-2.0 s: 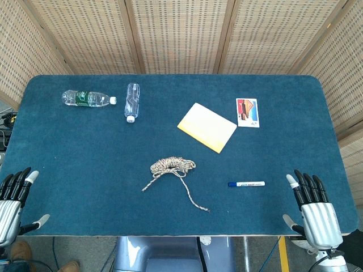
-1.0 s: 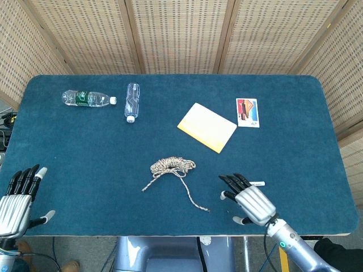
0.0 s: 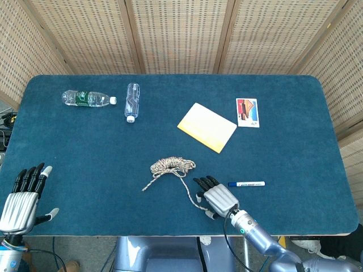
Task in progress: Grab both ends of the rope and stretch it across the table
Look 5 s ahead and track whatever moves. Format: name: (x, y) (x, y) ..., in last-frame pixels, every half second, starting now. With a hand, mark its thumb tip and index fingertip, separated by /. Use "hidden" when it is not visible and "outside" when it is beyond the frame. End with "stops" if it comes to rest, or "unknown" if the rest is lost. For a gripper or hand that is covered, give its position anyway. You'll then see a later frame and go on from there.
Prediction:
left robot hand: (58, 209)/(51, 167) (59, 210)/(52, 168) (60, 210)/(53, 168) (61, 211)/(55, 168) (72, 206)/(69, 166) (97, 196)/(103, 161) (120, 186)/(129, 170) (138, 189)/(149, 178) (147, 193)/(157, 183) (144, 187)/(154, 178) (141, 176)/(149, 166)
right robot hand: (206, 212)/(199, 202) (204, 212)/(197, 203) (203, 211)/(198, 204) (203, 207)/(199, 204) (202, 205)/(199, 202) (202, 201)/(200, 199) (202, 199)/(200, 196) (203, 197)/(201, 194) stops

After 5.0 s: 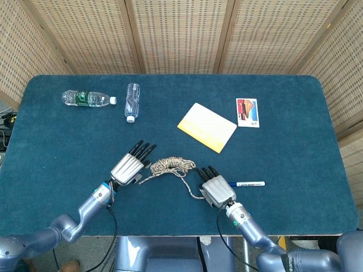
coiled beige rope: (173, 168) (173, 168) (173, 168) (173, 168) (173, 168) (173, 168) (173, 168) (173, 168) (173, 168) (168, 166) (162, 165)
left robot hand: (141, 176)/(149, 166) (142, 177)/(143, 168) (141, 181)/(141, 175) (142, 181)/(143, 178) (142, 182)/(143, 179) (141, 184)/(142, 178) (141, 184)/(142, 178) (140, 180)/(141, 177) (139, 177)/(140, 175) (129, 167)/(131, 165) (108, 155)/(109, 154)
right robot hand: (204, 197)/(202, 194) (204, 197)/(202, 194) (205, 197)/(203, 194) (205, 198)/(203, 196) (205, 199)/(203, 196) (205, 199)/(204, 196) (205, 199)/(204, 196) (205, 199)/(204, 196) (206, 197)/(204, 194) (215, 188)/(213, 185) (238, 174)/(237, 171)

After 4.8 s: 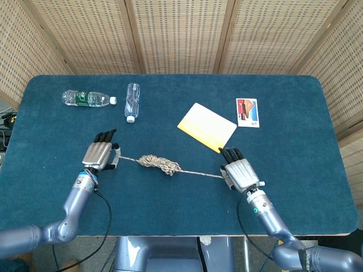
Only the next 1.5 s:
left robot hand: (117, 157)/(119, 156) (94, 152)/(95, 151) (88, 150)/(89, 148) (85, 150)/(86, 148)
right robot hand: (225, 178)/(223, 175) (258, 168)/(256, 165) (266, 168)/(265, 165) (268, 169)/(267, 167)

